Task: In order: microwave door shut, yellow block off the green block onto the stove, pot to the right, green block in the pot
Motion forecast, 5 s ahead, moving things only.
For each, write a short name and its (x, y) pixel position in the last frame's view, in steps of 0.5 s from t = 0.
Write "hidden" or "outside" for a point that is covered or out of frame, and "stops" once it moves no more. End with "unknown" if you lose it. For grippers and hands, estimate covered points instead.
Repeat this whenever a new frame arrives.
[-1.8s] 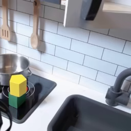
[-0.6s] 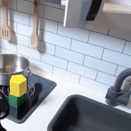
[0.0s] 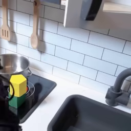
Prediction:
gripper: outside outside (1, 97) (5, 78) (11, 68) (13, 56) (14, 49) (13, 44) (12, 37) (11, 25) (12, 18)

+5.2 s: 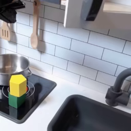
gripper: (11, 16) (5, 8) (5, 1) outside outside outside outside outside outside outside outside

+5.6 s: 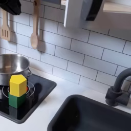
gripper: (15, 7) (11, 21) (5, 38) (3, 54) (6, 65) (5, 77) (2, 92) outside outside outside outside

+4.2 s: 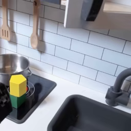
gripper: outside outside outside outside outside (24, 130) (34, 130) (43, 128) (51, 122) (54, 117) (57, 109)

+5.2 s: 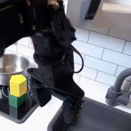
grey microwave door with black handle: (98, 13) (99, 11) (100, 9) (101, 7) (102, 6) (103, 5) (104, 5) stops
gripper: (59, 105) (64, 99) (67, 77) (66, 66) (66, 61) (70, 57) (72, 56) (73, 55) (67, 60) (52, 67) (37, 81)

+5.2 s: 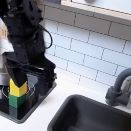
yellow pentagonal block: (18, 85) (18, 85) (18, 85) (18, 85) (18, 85) (18, 85) (18, 85) (18, 85) (17, 85) (13, 84) (7, 84)
gripper: (34, 83) (34, 92) (42, 100) (47, 103) (48, 99) (47, 94) (44, 93) (39, 89) (35, 88) (30, 86) (25, 80)

